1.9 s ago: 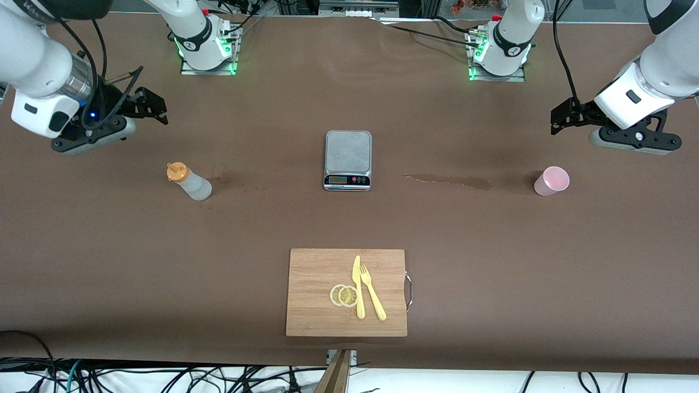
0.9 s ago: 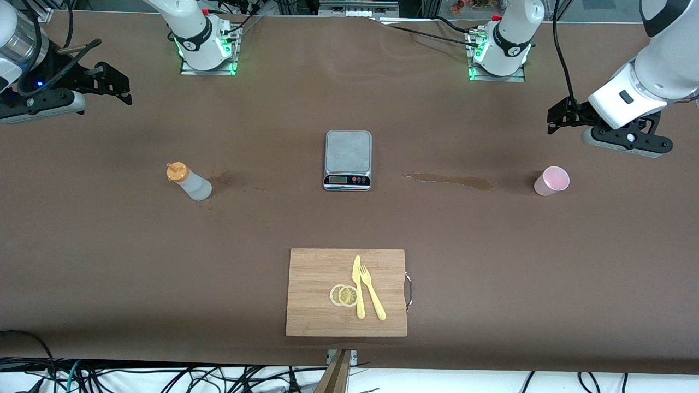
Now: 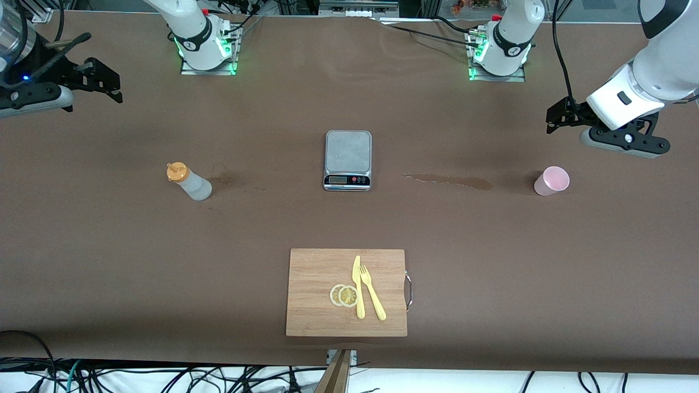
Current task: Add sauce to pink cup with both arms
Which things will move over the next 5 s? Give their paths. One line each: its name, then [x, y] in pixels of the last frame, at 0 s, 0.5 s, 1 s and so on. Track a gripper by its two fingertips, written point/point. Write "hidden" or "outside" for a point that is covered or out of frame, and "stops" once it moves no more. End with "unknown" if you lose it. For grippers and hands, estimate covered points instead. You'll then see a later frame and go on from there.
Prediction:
pink cup: [552, 181] [552, 181] [552, 181] [552, 181] [552, 181] [552, 181] [552, 181] [551, 183] [535, 179] [503, 171] [420, 155]
robot's left gripper: [550, 129]/[591, 138] [549, 129]/[591, 137] [549, 129]/[590, 138] [564, 141]/[603, 147] [573, 168]/[609, 175] [562, 170]/[594, 177] [560, 179]/[591, 186] [559, 187]/[570, 189] [559, 185]/[560, 186] [517, 174]/[519, 174] [430, 152]/[431, 152]
robot's right gripper: [73, 108]/[119, 100] [56, 106]/[105, 99] [58, 107]/[106, 99] [53, 106]/[101, 100] [54, 102]/[102, 95] [54, 101]/[102, 94] [53, 101]/[101, 94] [49, 101]/[96, 95] stops

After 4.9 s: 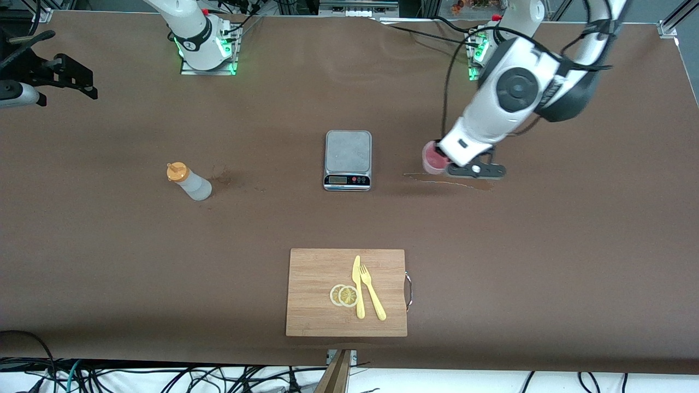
pink cup: [435, 158] [360, 143] [354, 145] [350, 146] stops
robot's left gripper: [449, 157]/[451, 157] [372, 140]/[373, 140] [359, 144]/[360, 144] [356, 141]/[357, 141] [352, 144]/[362, 141] [350, 141]/[379, 131] [388, 137]/[422, 127] [468, 154]/[509, 151] [557, 161]/[600, 161] [581, 131]/[625, 132] [581, 127]/[626, 132]
robot's right gripper: [48, 102]/[95, 96] [47, 102]/[94, 96] [48, 102]/[95, 96] [49, 104]/[96, 98] [49, 104]/[96, 98] [50, 105]/[96, 99] [73, 116]/[114, 101] [97, 141]/[127, 114] [110, 156]/[127, 124] [112, 165]/[121, 130] [123, 169]/[126, 135]

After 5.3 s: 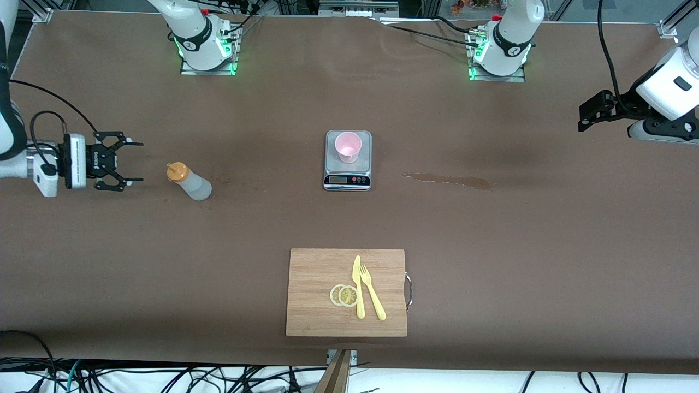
sauce bottle with orange cap: [190, 181] [190, 181] [190, 181] [190, 181] [190, 181] [190, 181] [190, 179] [194, 177] [201, 175] [208, 173] [224, 168]
robot's right gripper: [141, 177]/[141, 145] [161, 185]/[160, 154] [167, 186]/[164, 156] [179, 187]/[175, 158] [194, 188]/[189, 159] [196, 188]/[191, 161] [198, 186]/[194, 164] [198, 184]/[196, 169] [205, 190]/[203, 178] [212, 189]/[210, 178] [225, 176]/[224, 165]

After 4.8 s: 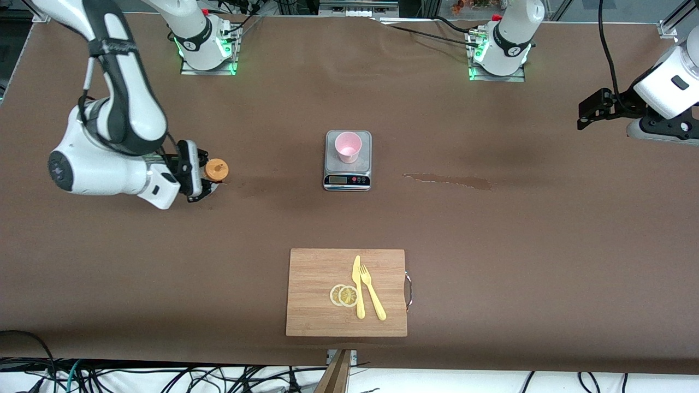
sauce bottle with orange cap: [212, 172] [238, 162] [253, 151] [269, 142] [278, 142] [285, 139] [293, 136] [297, 135] stops
robot's right gripper: [218, 182]/[217, 170] [233, 172]/[233, 160] [255, 158]/[256, 147] [271, 147]/[273, 136] [278, 151]/[280, 141] [289, 145]/[292, 134] stops

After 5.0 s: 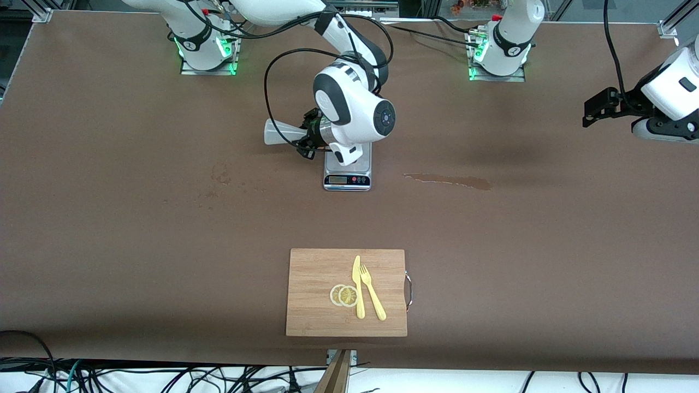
sauce bottle with orange cap: [299, 135] [298, 135] [299, 134] [300, 132] [300, 132] [299, 132] [275, 146] [244, 158] [189, 164] [166, 171] [171, 174]
robot's right gripper: [294, 143]/[296, 133] [292, 145]/[294, 135] [292, 142]/[294, 132] [293, 142]/[295, 132] [294, 142]/[297, 132] [294, 141]/[297, 130] [273, 149]/[277, 138] [243, 161]/[245, 149] [192, 171]/[192, 158] [173, 178]/[172, 166] [181, 179]/[180, 168]

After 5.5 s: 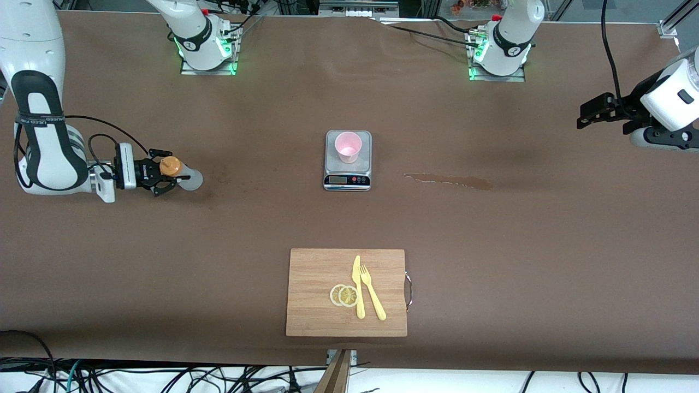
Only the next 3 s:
robot's right gripper: [189, 176]/[188, 166] [187, 184]/[185, 163] [171, 182]/[168, 152] [125, 171]/[122, 139] [95, 166]/[99, 130] [81, 155]/[106, 123] [80, 125]/[121, 108]

